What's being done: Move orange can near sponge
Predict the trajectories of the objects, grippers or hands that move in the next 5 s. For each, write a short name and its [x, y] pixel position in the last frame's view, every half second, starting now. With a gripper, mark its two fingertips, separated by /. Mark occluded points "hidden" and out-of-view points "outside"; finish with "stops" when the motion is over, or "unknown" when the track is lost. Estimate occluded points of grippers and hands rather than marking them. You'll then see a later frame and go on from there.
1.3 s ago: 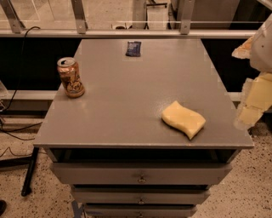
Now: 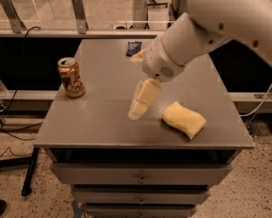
orange can: [71, 77] [71, 77] [71, 77] [71, 77] [71, 77] [71, 77] [65, 81] [70, 72] [89, 60] [122, 55] [152, 58]
robot gripper: [133, 117]/[131, 59] [106, 110]/[109, 53] [93, 106]/[99, 50] [87, 103]/[93, 49] [77, 101]/[86, 52] [65, 99]/[77, 58] [56, 92]/[65, 68] [62, 80]/[70, 60] [82, 67]/[90, 48] [115, 63]/[123, 43] [144, 66]/[154, 46]

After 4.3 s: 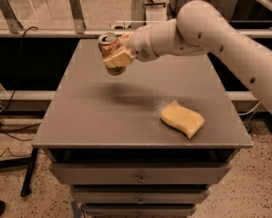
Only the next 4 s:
orange can: [112, 54] [142, 57] [159, 67] [170, 79] [174, 85] [176, 86] stops
robot gripper: [105, 62]/[113, 42] [135, 65]/[144, 45] [152, 73]/[162, 55] [162, 85]/[172, 66] [166, 91]/[177, 72] [167, 96]/[180, 76] [174, 103]/[189, 72] [192, 101]/[210, 57] [229, 81]/[250, 24]

